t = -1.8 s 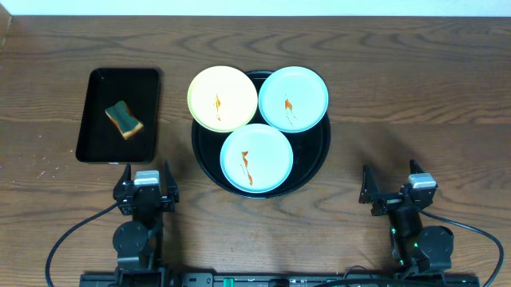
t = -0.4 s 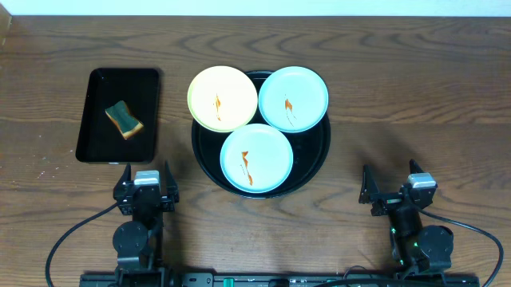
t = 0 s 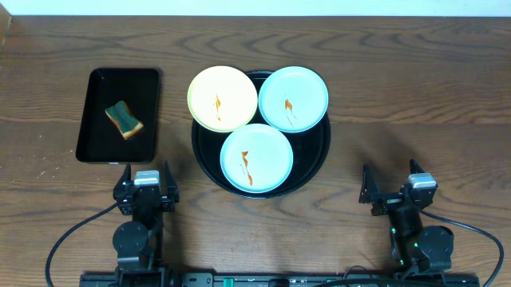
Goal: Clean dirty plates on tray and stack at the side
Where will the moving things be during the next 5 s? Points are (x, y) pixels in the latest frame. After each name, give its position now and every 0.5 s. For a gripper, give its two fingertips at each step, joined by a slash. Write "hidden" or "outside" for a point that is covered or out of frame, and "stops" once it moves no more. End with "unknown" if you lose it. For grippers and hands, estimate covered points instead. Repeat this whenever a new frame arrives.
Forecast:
robot's left gripper: (131, 165)/(165, 163) (132, 164)/(166, 163) (133, 158)/(167, 157) (133, 141)/(169, 141) (154, 138)/(194, 135) (146, 139)/(185, 125) (114, 111)/(145, 89) (115, 116)/(137, 103) (118, 114)/(130, 108) (121, 119)/(133, 112) (127, 124)/(128, 123)
robot's right gripper: (365, 165)/(408, 160) (364, 164)/(406, 159) (359, 166)/(400, 158) (358, 153)/(400, 142) (341, 117)/(377, 110) (335, 109)/(369, 102) (336, 113)/(370, 107) (336, 114)/(371, 108) (336, 114)/(371, 109) (336, 114)/(371, 109) (337, 108)/(368, 105)

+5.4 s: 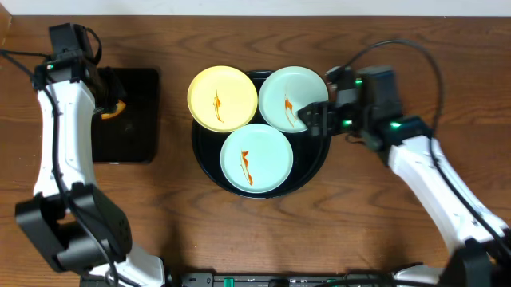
green and yellow sponge: (110, 104) (151, 118) (199, 132) (226, 150) (240, 168) (244, 176) (248, 176) (252, 170) (252, 174) (254, 176) (259, 171)
robot's left gripper: (105, 99)/(107, 98) (158, 112)/(160, 112) (202, 123)/(203, 122) (228, 143)/(230, 142) (235, 161)/(237, 160) (235, 164)/(237, 164) (240, 165)/(242, 165) (251, 163)/(253, 162) (239, 173)/(240, 173) (258, 152)/(260, 151) (234, 157)/(235, 156)
robot's right gripper: (297, 114)/(320, 111) (279, 140)/(296, 138) (288, 153)/(295, 153) (291, 152)/(291, 152) (286, 152)/(286, 152) (286, 151)/(286, 151) (286, 151)/(286, 151) (287, 150)/(287, 150) (285, 151)/(285, 151) stops

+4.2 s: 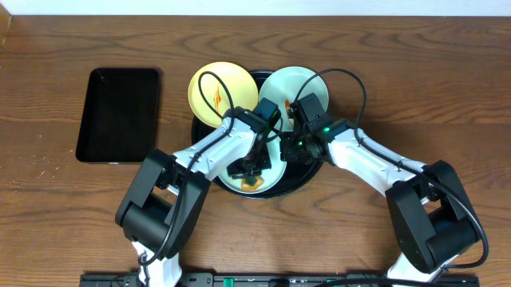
green and yellow sponge: (252, 179) (256, 174) (261, 169) (262, 164) (249, 160) (236, 155) (228, 153) (219, 151) (214, 149) (215, 147) (218, 146)
light blue plate: (251, 159) (250, 159) (249, 158) (248, 158) (248, 157) (248, 157) (246, 156) (244, 155) (247, 151) (259, 142) (277, 134)
yellow plate: (224, 95) (225, 93) (226, 92) (228, 91) (228, 91) (228, 91) (230, 90) stops
robot's left gripper: (250, 173)/(252, 172) (248, 148)/(250, 147) (243, 164)/(245, 164) (259, 150)/(261, 150) (231, 151)/(232, 150) (234, 148)/(235, 147) (213, 140)/(215, 139) (210, 142)/(211, 141) (210, 141)/(211, 141) stops
robot's right gripper: (285, 151)/(285, 151) (283, 152)/(283, 152) (283, 152)/(283, 152) (283, 152)/(283, 152) (282, 153)/(282, 153) (281, 153)/(283, 153) (275, 155)/(287, 156) (279, 153)/(279, 153) (278, 156)/(278, 156) (297, 135)/(297, 135) (310, 126)/(310, 126)

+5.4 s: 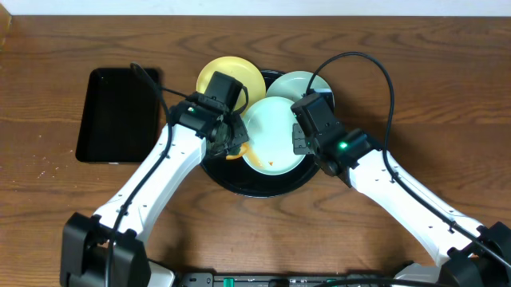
green and yellow sponge: (236, 148) (257, 151) hidden hidden hidden (255, 162) (255, 162) (255, 162) (255, 162) (259, 163) (266, 166)
light blue plate: (275, 136) (273, 138) (275, 141) (278, 143) (279, 144) (278, 145) (278, 146) (276, 148) (277, 147) (275, 145) (271, 142)
robot's left gripper: (231, 139)/(232, 139) (255, 145)/(257, 144) (272, 156)/(274, 155) (250, 153)/(252, 153) (236, 142)/(238, 141) (249, 150)/(250, 150) (251, 151)/(253, 151) (251, 151)/(253, 151) (251, 152)/(253, 151) (252, 153)/(254, 153) (260, 152)/(262, 152)
robot's right gripper: (309, 129)/(309, 129) (307, 130)/(307, 130) (307, 129)/(307, 129) (306, 129)/(306, 129) (305, 132)/(305, 132) (299, 141)/(316, 141) (304, 141)/(323, 141) (305, 145)/(307, 145) (307, 148)/(307, 148) (311, 140)/(311, 140) (304, 139)/(304, 139)

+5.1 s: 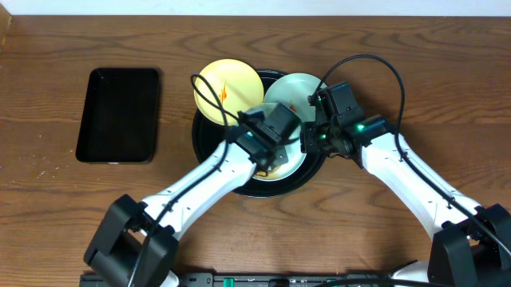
green and yellow sponge: (267, 167) hidden (230, 135) (226, 130) hidden (204, 142) (205, 142) (205, 142) (207, 142) stops
light blue plate: (271, 142) (269, 138) (271, 138) (270, 140) (275, 136) (277, 145) (316, 151) (350, 197) stops
robot's left gripper: (265, 156)/(266, 155) (259, 157)/(261, 156) (235, 143)/(237, 143) (232, 139)/(233, 138) (191, 129)/(193, 128) (191, 133)/(193, 132) (194, 131)/(195, 130) (194, 131)/(195, 130) (194, 132)/(196, 131) (196, 134)/(198, 133) (204, 133)/(206, 132)
robot's right gripper: (304, 138)/(304, 138) (303, 136)/(303, 136) (305, 138)/(305, 138) (303, 138)/(303, 138) (310, 132)/(310, 132) (308, 130)/(308, 130) (321, 119)/(321, 119) (316, 119)/(316, 119) (308, 120)/(309, 120) (286, 136)/(308, 130) (302, 126)/(323, 123)

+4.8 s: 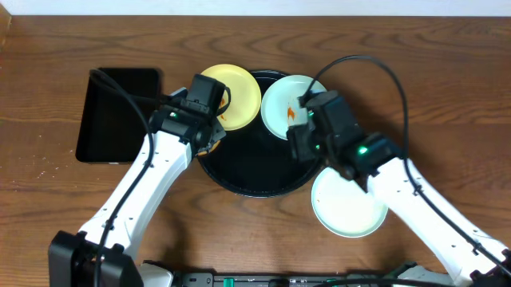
green and yellow sponge: (208, 145) (211, 144) (215, 143) stops
robot's right gripper: (290, 134)/(313, 129) (319, 119)/(333, 113) (350, 117)/(349, 103) (351, 115)/(350, 101) (350, 105)/(350, 105) (352, 102)/(352, 102) (347, 106)/(347, 106) (339, 112)/(341, 113) (335, 132)/(350, 136) (364, 159)/(387, 161) (363, 175)/(377, 174)

